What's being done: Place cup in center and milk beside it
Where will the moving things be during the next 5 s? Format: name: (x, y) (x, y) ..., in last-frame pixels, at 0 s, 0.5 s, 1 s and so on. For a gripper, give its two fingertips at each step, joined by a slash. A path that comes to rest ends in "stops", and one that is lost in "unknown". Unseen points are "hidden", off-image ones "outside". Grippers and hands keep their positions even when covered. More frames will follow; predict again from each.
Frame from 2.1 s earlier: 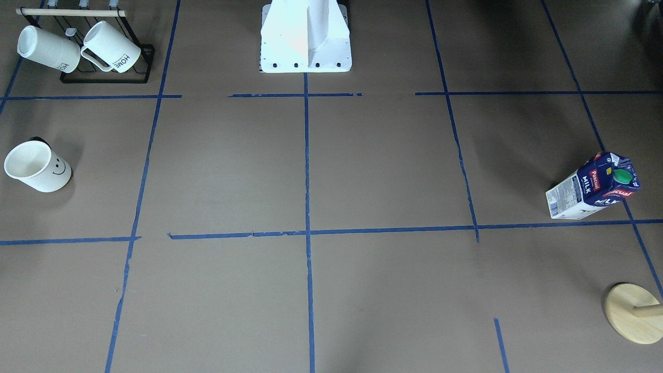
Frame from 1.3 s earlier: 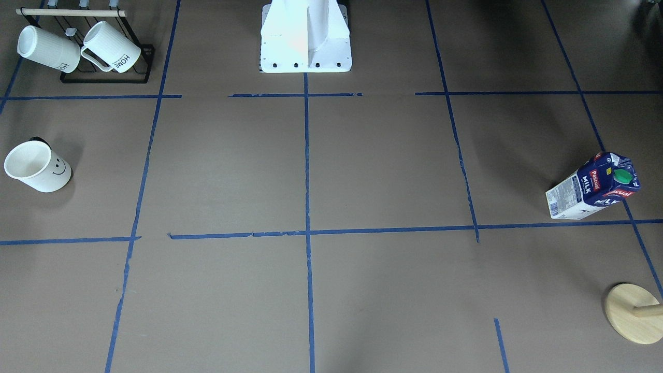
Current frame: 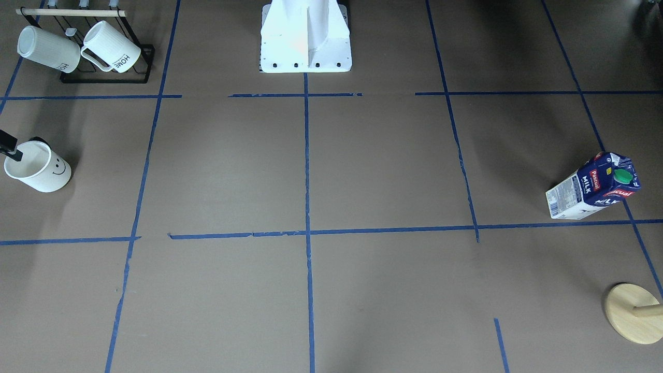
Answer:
white cup with black handle: (38, 166) (89, 164) (140, 163) (195, 163) (264, 171) (296, 177) stops
blue and white milk carton: (592, 188) (592, 188) (592, 188) (592, 188) (592, 188) (592, 188) (592, 188) (592, 188) (592, 188) (591, 188) (576, 193)
robot's left gripper: outside outside outside outside outside outside outside (658, 173)/(620, 170) (647, 177)/(608, 176) (629, 178)/(592, 176) (613, 180)/(587, 179)
robot's right gripper: (24, 160)/outside (34, 168)/(5, 170) (48, 166)/(46, 167) (190, 163)/(187, 163) (271, 173)/(269, 173) (284, 174)/(281, 174) (276, 175)/(249, 174) (206, 176)/(168, 179) (200, 176)/(162, 179) stops

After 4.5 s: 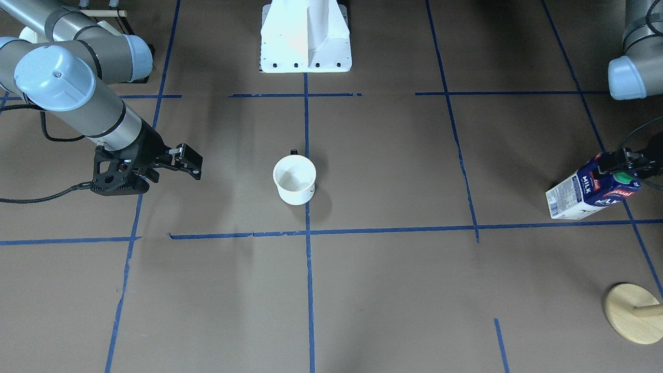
blue and white milk carton: (592, 188) (577, 193) (562, 199) (485, 189) (388, 175) (342, 168) stops
robot's left gripper: (631, 178)/(593, 176) (613, 180)/(587, 178) (594, 186)/(577, 185) (469, 173)/(451, 174) (369, 156)/(351, 157) (351, 154)/(334, 156) (378, 148)/(337, 149) (521, 157)/(475, 152) outside/(657, 181) outside outside
robot's right gripper: (199, 176)/(161, 179) (199, 176)/(161, 179) (182, 172)/(144, 174) (139, 170)/(101, 173) (126, 172)/(87, 175) (126, 173)/(87, 175) (124, 172)/(85, 175) (74, 174)/(33, 178) outside outside outside

